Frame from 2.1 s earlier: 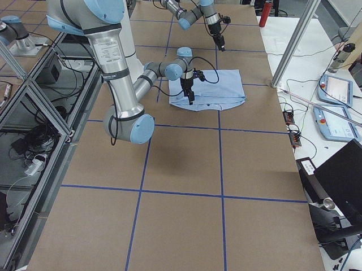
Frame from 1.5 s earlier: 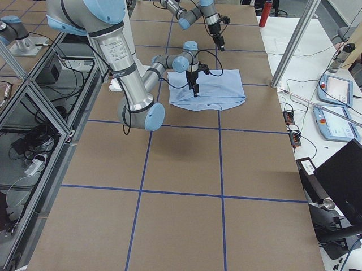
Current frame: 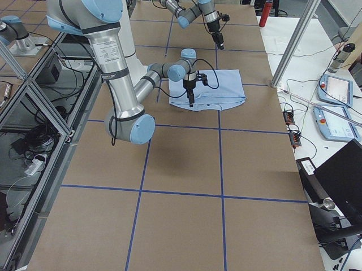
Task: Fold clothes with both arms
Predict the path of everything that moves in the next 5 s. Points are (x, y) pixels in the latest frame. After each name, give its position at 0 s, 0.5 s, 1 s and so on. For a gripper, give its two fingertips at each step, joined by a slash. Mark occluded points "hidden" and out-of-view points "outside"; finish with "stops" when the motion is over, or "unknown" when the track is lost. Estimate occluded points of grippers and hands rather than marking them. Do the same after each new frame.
robot's left gripper: (220, 49)/(222, 50) (219, 49)/(222, 50) (219, 49)/(222, 50) (219, 49)/(222, 50) (219, 49)/(222, 50) (219, 49)/(222, 50) (219, 49)/(222, 50) (213, 51)/(216, 52) (186, 59)/(189, 61) (171, 67)/(174, 69) (166, 69)/(169, 72)
robot's right gripper: (189, 99)/(191, 107) (183, 91)/(178, 100) (180, 96)/(174, 103) (179, 101)/(173, 108) (179, 100)/(173, 107) (177, 102)/(174, 105) (175, 103)/(174, 103) (173, 99)/(172, 99) (169, 97)/(169, 97) stops

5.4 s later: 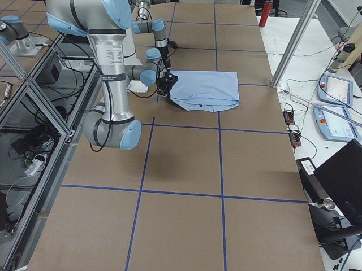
robot's left gripper: (165, 70)/(168, 73) (165, 71)/(168, 73) (166, 72)/(167, 74) (167, 72)/(167, 72) (166, 62)/(166, 62) (163, 53)/(163, 53) (182, 49)/(182, 49) (195, 50)/(195, 50) (205, 54)/(205, 55) (223, 62)/(223, 62) (228, 53)/(232, 56)
robot's right gripper: (169, 97)/(169, 97) (169, 97)/(169, 97) (169, 97)/(169, 97) (169, 96)/(169, 97) (166, 91)/(166, 92) (160, 84)/(160, 84) (172, 81)/(172, 81) (188, 83)/(188, 83) (200, 86)/(200, 86) (219, 92)/(217, 95) (237, 90)/(234, 98)

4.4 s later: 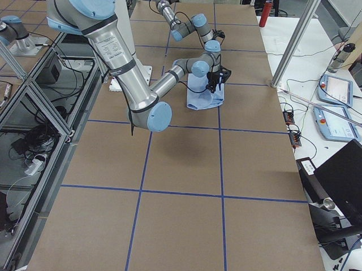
robot's left gripper: (219, 62)/(219, 62) (229, 54)/(233, 57) (223, 44)/(226, 47) (221, 35)/(222, 38) (221, 33)/(222, 37) (222, 33)/(222, 37) (222, 32)/(223, 36) (225, 21)/(223, 26) (225, 3)/(222, 8) outside outside
robot's right gripper: (214, 92)/(213, 93) (237, 91)/(234, 98) (232, 87)/(229, 98) (213, 88)/(211, 92) (212, 93)/(212, 93) (226, 100)/(226, 100) (242, 108)/(242, 108) (244, 125)/(244, 125) (239, 149)/(239, 149) (225, 164)/(225, 171) (222, 164)/(222, 182)

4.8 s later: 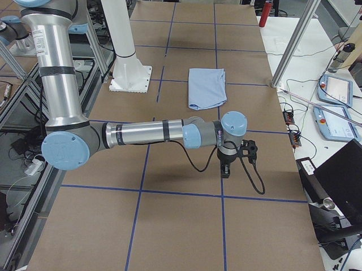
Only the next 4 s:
robot's right gripper: (223, 163)/(223, 179) (218, 167)/(218, 186) (215, 168)/(214, 186) (211, 168)/(209, 185) stops

